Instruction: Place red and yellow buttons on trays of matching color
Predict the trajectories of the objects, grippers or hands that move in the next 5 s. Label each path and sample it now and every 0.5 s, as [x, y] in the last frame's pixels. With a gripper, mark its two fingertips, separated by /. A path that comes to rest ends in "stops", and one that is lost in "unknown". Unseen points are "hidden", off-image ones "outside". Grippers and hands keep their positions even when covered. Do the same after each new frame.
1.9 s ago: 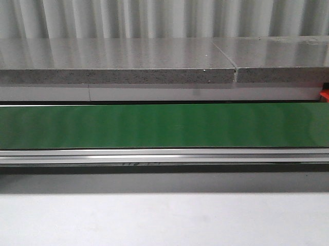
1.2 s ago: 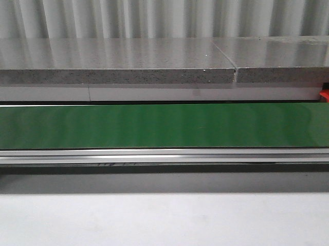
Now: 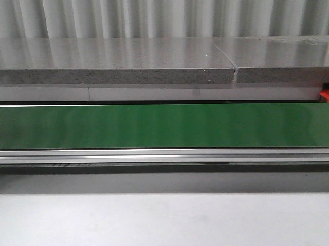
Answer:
red mushroom push button: hidden hidden hidden [2, 113] [5, 107] [13, 105] [27, 104] [44, 104] [61, 103] [77, 103] [95, 103]

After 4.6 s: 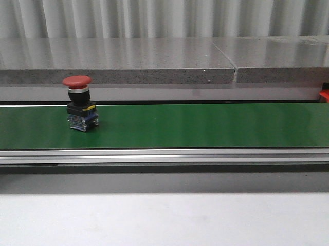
red mushroom push button: [81, 103] [98, 103] [115, 103] [132, 103] [150, 103] [168, 103] [186, 102] [202, 102] [219, 102] [236, 102] [252, 101]
yellow mushroom push button: hidden hidden hidden hidden hidden hidden hidden hidden [3, 108] [11, 105] [26, 105]

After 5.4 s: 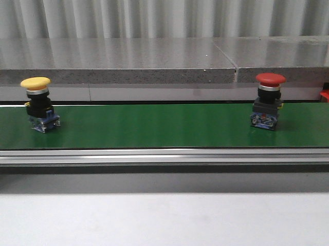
red mushroom push button: [268, 101] [287, 101] [304, 101] [315, 95] hidden hidden hidden hidden hidden hidden hidden
yellow mushroom push button: [41, 105] [59, 104] [76, 104] [93, 104] [109, 104] [126, 104] [142, 103] [159, 103] [175, 103] [192, 103] [209, 103]
robot's right gripper: outside outside [313, 79]/outside [310, 90]/outside outside outside outside outside outside [321, 69]/outside [252, 94]/[285, 88]

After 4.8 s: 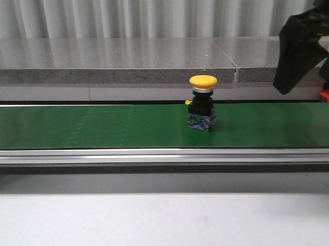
yellow mushroom push button: [202, 103] [219, 103] [237, 103] [255, 100] hidden hidden hidden hidden hidden hidden hidden
robot's right gripper: [284, 83]/[319, 76] [234, 101]/[265, 95] [227, 100]/[256, 94] [236, 99]/[251, 95] outside outside outside outside outside outside outside

